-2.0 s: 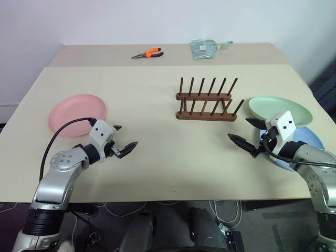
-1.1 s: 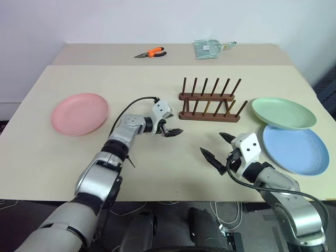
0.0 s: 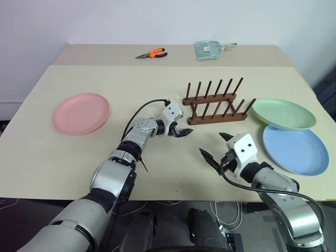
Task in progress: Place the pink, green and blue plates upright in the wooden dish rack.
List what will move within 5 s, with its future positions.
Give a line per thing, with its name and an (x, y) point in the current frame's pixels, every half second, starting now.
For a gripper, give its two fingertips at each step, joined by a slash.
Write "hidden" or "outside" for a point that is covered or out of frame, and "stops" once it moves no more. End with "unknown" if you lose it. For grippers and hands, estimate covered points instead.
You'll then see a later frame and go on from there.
wooden dish rack: (216, 105) (210, 99) (199, 115) (201, 129) (203, 132) (205, 115) (207, 111) (203, 111) (206, 111) stops
pink plate: (80, 114) (80, 114) (77, 116) (79, 115) (83, 114) (82, 115) (82, 115) (77, 117) (80, 114) (115, 92) (157, 59)
left gripper: (193, 130)/(183, 115) (199, 124)/(196, 121) (179, 138)/(176, 131) (172, 153)/(169, 135) (178, 156)/(175, 147) (177, 133)/(175, 130) (176, 132)/(174, 130) (68, 96)/(64, 94) (63, 121)/(61, 119) (89, 102)/(87, 99) (123, 57)/(121, 54)
right gripper: (199, 148)/(219, 133) (201, 150)/(221, 135) (211, 156)/(231, 141) (222, 161)/(239, 147) (223, 158)/(229, 153) (223, 137)/(226, 134) (225, 132)/(228, 130) (193, 139)/(206, 117) (183, 141)/(193, 117) (178, 129)/(188, 103) (178, 106)/(183, 82)

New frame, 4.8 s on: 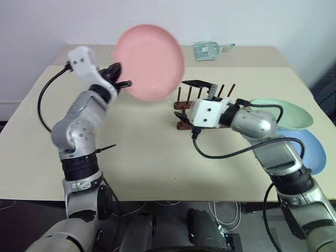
pink plate: (149, 62) (171, 53) (211, 45) (238, 58) (239, 76) (237, 86) (238, 90) (239, 90) (241, 91) (240, 91) (238, 91)
green plate: (281, 113) (280, 113) (279, 112) (278, 112) (278, 112) (277, 111) (280, 111) (306, 51) (244, 48) (223, 63) (217, 77)
left gripper: (120, 67)/(119, 63) (127, 43)/(124, 40) (145, 73)/(136, 66) (169, 132)/(157, 118) (178, 148)/(168, 131) (180, 150)/(170, 133) (179, 152)/(170, 136) (176, 150)/(166, 133) (174, 150)/(164, 135) (175, 152)/(166, 136) (178, 153)/(169, 137)
right gripper: (174, 112)/(182, 82) (183, 98)/(185, 83) (210, 79)/(215, 74) (234, 77)/(245, 75) (244, 90)/(254, 85) (262, 120)/(276, 103) (275, 127)/(282, 118) (296, 67)/(304, 66) (238, 61)/(248, 61) (231, 88)/(244, 84) (241, 120)/(259, 110)

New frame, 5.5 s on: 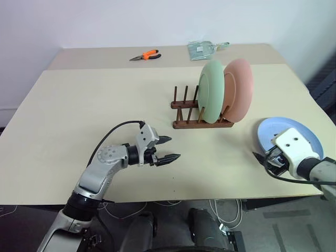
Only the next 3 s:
blue plate: (290, 143) (296, 128) (285, 73) (219, 24) (207, 52) (194, 80) (186, 92)
left gripper: (181, 155)/(172, 139) (180, 155)/(171, 139) (177, 153)/(168, 137) (172, 147)/(162, 132) (166, 145)/(156, 130) (161, 143)/(150, 129) (155, 140)/(143, 127)
right gripper: (252, 152)/(274, 135) (265, 140)/(276, 132) (270, 79)/(276, 76) (227, 5)/(237, 4) (228, 22)/(239, 19) (228, 40)/(242, 33) (242, 59)/(256, 50)

